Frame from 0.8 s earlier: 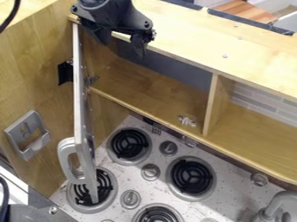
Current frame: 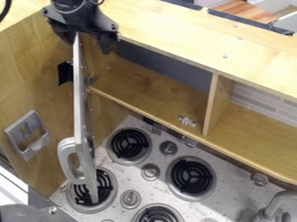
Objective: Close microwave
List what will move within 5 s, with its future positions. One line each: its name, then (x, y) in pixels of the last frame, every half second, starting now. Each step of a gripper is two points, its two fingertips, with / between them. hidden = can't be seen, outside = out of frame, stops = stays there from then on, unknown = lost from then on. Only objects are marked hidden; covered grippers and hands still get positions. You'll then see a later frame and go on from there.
gray microwave door: (84, 115) (84, 115) (84, 115) (84, 115) (84, 115) (84, 115) (92, 113) (112, 108) (127, 99) (140, 88) (144, 82)
black robot gripper: (70, 44)/(106, 53) (48, 43)/(85, 53) (27, 43)/(64, 52) (8, 47)/(45, 55) (8, 65)/(45, 73) (18, 83)/(52, 91) (35, 97)/(68, 104) (63, 102)/(96, 109) (91, 98)/(124, 105) (119, 90)/(151, 96) (130, 86)/(161, 90)

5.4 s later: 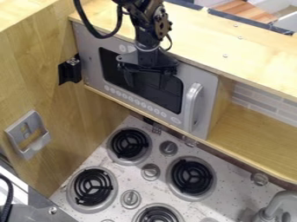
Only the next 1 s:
black robot gripper: (130, 86)/(162, 90) (111, 72)/(142, 77) (83, 53)/(117, 57)

